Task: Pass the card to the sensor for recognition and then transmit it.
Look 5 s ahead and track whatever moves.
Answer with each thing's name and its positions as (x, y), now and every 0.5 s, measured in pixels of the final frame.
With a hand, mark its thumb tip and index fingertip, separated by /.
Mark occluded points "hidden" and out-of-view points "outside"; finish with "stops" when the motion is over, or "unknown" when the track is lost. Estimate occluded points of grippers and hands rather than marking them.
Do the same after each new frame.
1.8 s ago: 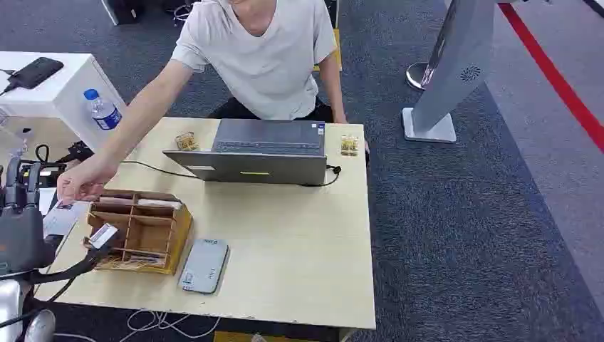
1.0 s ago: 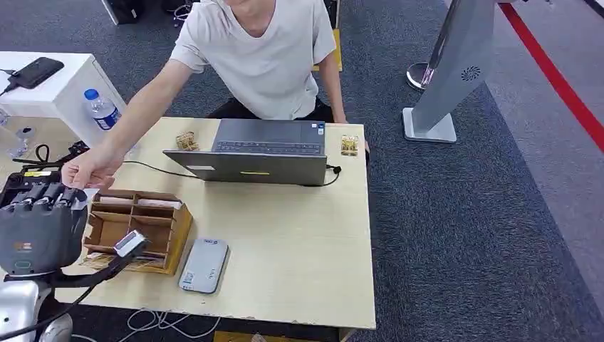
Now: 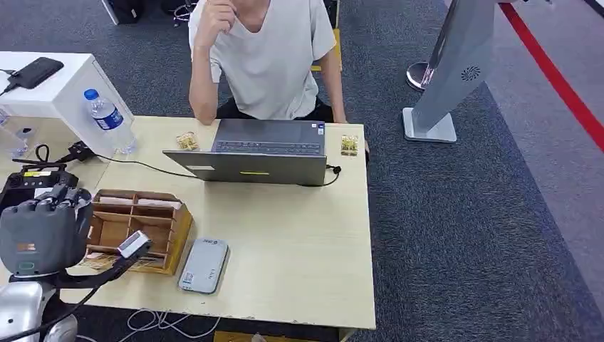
five-fingered robot hand: (88, 207)/(86, 193) (129, 224)/(129, 211) (173, 244)/(175, 233) (193, 256)/(197, 245) (195, 257)/(200, 247) (201, 264)/(206, 254) (208, 270)/(211, 262) (209, 270)/(213, 262) (209, 268)/(213, 260) (171, 199)/(173, 184) (170, 201)/(172, 187)
human hand on the left: (229, 13)/(236, 10) (229, 15)/(235, 17) (229, 16)/(235, 23) (231, 17)/(236, 24) (231, 17)/(236, 25) (232, 17)/(236, 25) (232, 17)/(237, 26) (230, 16)/(235, 23) (187, 12)/(196, 26) (121, 101)/(108, 113) (132, 144)/(129, 173)

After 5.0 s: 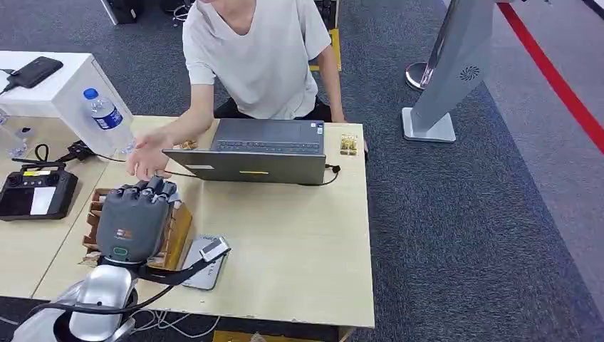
white printed card: (164, 198) hidden hidden hidden hidden (172, 47) (216, 23) (221, 24) (223, 25) (227, 24) (231, 22)
five-fingered robot hand: (170, 201)/(172, 187) (147, 208)/(150, 195) (137, 206)/(137, 192) (134, 207)/(137, 186) (141, 213)/(146, 172) (142, 218)/(146, 162) (144, 219)/(147, 162) (140, 242)/(143, 184) (146, 272)/(153, 211) (149, 277)/(157, 216) (140, 295)/(149, 233)
human hand on the left: (132, 144)/(129, 173) (128, 151)/(124, 186) (121, 155)/(126, 187) (114, 156)/(126, 185) (112, 117)/(116, 137) (163, 31)/(160, 38) (223, 6)/(231, 10) (232, 8)/(241, 13) (234, 8)/(244, 15) (237, 8)/(246, 15) (240, 8)/(249, 14)

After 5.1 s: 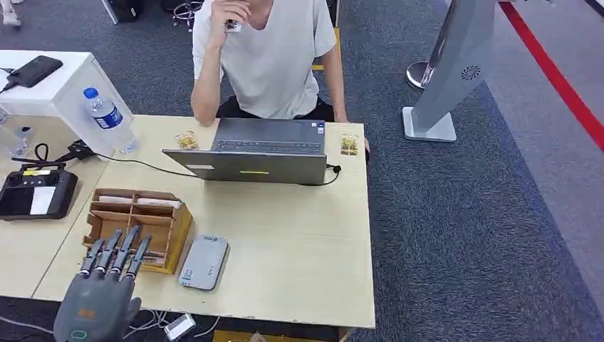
white printed card: (232, 22) (224, 21) (212, 17) (205, 17) (206, 20) (211, 21) (215, 23) (214, 22) (208, 22) (196, 27) (194, 32)
bundle of thin wooden sticks: (109, 262) (109, 262) (109, 262) (109, 262) (114, 261) (126, 259) (135, 257) (135, 257) (135, 257) (134, 258) (129, 262)
five-fingered robot hand: (138, 299)/(147, 237) (116, 305)/(120, 240) (84, 319)/(81, 254) (75, 322)/(69, 261) (85, 316)/(80, 260) (100, 305)/(98, 256) (111, 295)/(110, 251) (113, 284)/(112, 234) (116, 281)/(116, 229) (115, 282)/(113, 230) (111, 286)/(109, 234)
human hand on the left: (241, 8)/(250, 13) (233, 9)/(243, 14) (219, 6)/(227, 12) (210, 6)/(218, 14) (210, 7)/(216, 18) (215, 10)/(221, 21) (219, 11)/(226, 24) (218, 11)/(225, 23) (213, 10)/(220, 24) (202, 15)/(208, 28) (203, 17)/(208, 32)
human hand on the right: (345, 132)/(368, 150) (345, 132)/(368, 150) (345, 132)/(367, 150) (345, 132)/(367, 150) (345, 132)/(367, 150) (345, 132)/(368, 150) (345, 132)/(368, 150) (334, 125)/(352, 142) (260, 107)/(257, 120) (144, 167)/(127, 173) (148, 172)/(134, 179)

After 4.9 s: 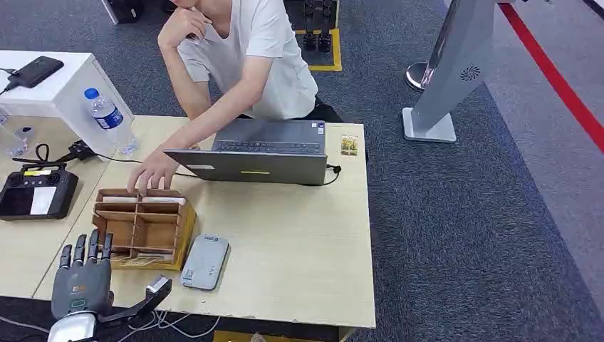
white printed card: (192, 31) (199, 33) (206, 36) (212, 40) (212, 40) (211, 40) (211, 40) (211, 40) (211, 39) (210, 28) (201, 21)
five-fingered robot hand: (111, 285)/(109, 233) (110, 287)/(107, 236) (114, 285)/(112, 236) (125, 279)/(124, 233) (133, 270)/(133, 225) (138, 265)/(140, 218) (140, 265)/(141, 218) (139, 261)/(142, 233) (139, 259)/(143, 243) stops
human hand on the left: (202, 17)/(207, 31) (208, 19)/(213, 33) (216, 22)/(220, 35) (224, 24)/(225, 38) (224, 24)/(225, 38) (224, 24)/(225, 38) (224, 24)/(225, 38) (224, 24)/(225, 38) (223, 23)/(224, 37) (220, 22)/(220, 37) (214, 19)/(214, 35)
human hand on the right: (145, 183)/(129, 190) (160, 128)/(151, 135) (170, 98)/(166, 105) (174, 96)/(171, 105) (173, 96)/(170, 105) (173, 96)/(169, 106) (173, 96)/(169, 106) (173, 96)/(169, 106) (172, 97)/(168, 106) (165, 106)/(161, 115) (154, 130)/(151, 151)

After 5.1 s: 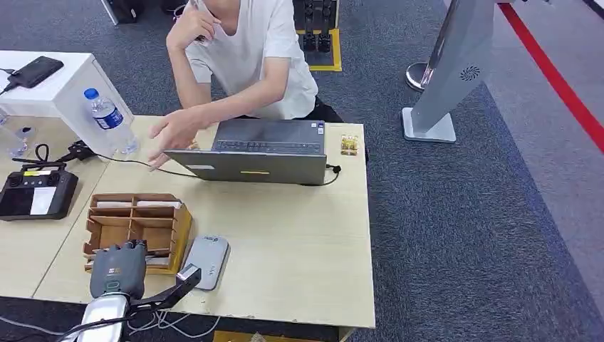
white printed card: (199, 21) (199, 21) (206, 29) (212, 74) (164, 118) (118, 171) (93, 159) (84, 147) (104, 130) (161, 135) (161, 136)
wooden desk organizer: (137, 234) (137, 234) (137, 231) (139, 216) stops
bundle of thin wooden sticks: hidden hidden hidden (107, 195) hidden (89, 184) (65, 171) (54, 157) (75, 136) (159, 142) (162, 144)
five-fingered robot hand: (139, 259)/(142, 244) (139, 259)/(142, 244) (134, 246)/(137, 231) (112, 195)/(112, 178) (100, 190)/(99, 173) (87, 185)/(86, 170) (56, 176)/(51, 160) (37, 170)/(29, 148) (28, 169)/(17, 135) (37, 180)/(24, 133) (62, 197)/(51, 149)
human hand on the left: (213, 19)/(213, 34) (213, 19)/(213, 34) (218, 28)/(216, 43) (218, 75)/(210, 89) (154, 118)/(156, 130) (96, 175)/(100, 188) (63, 167)/(70, 176) (52, 155)/(62, 162) (75, 132)/(84, 141) (153, 134)/(149, 140) (151, 135)/(147, 141)
human hand on the right: (152, 135)/(149, 159) (152, 145)/(154, 169) (186, 114)/(181, 134) (280, 88)/(275, 97) (319, 105)/(324, 116) (339, 123)/(353, 129) (338, 123)/(351, 129) (338, 123)/(351, 130) (339, 124)/(351, 130) (326, 117)/(335, 124) (263, 99)/(259, 108)

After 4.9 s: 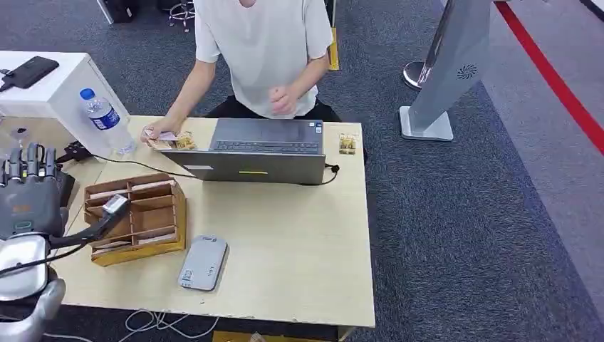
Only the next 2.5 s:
wooden desk organizer: (136, 218) (134, 223) (132, 229) stops
bundle of thin wooden sticks: (162, 145) (163, 144) (163, 143) (185, 131) (213, 116) (235, 104)
human hand on the left: (151, 135)/(146, 141) (153, 135)/(148, 141) (155, 134)/(150, 141) (159, 133)/(151, 140) (164, 131)/(153, 138) (167, 129)/(155, 137)
human hand on the right: (275, 91)/(272, 99) (215, 134)/(207, 141) (154, 177)/(141, 183) (170, 159)/(161, 166) (205, 127)/(202, 134) (233, 101)/(235, 109)

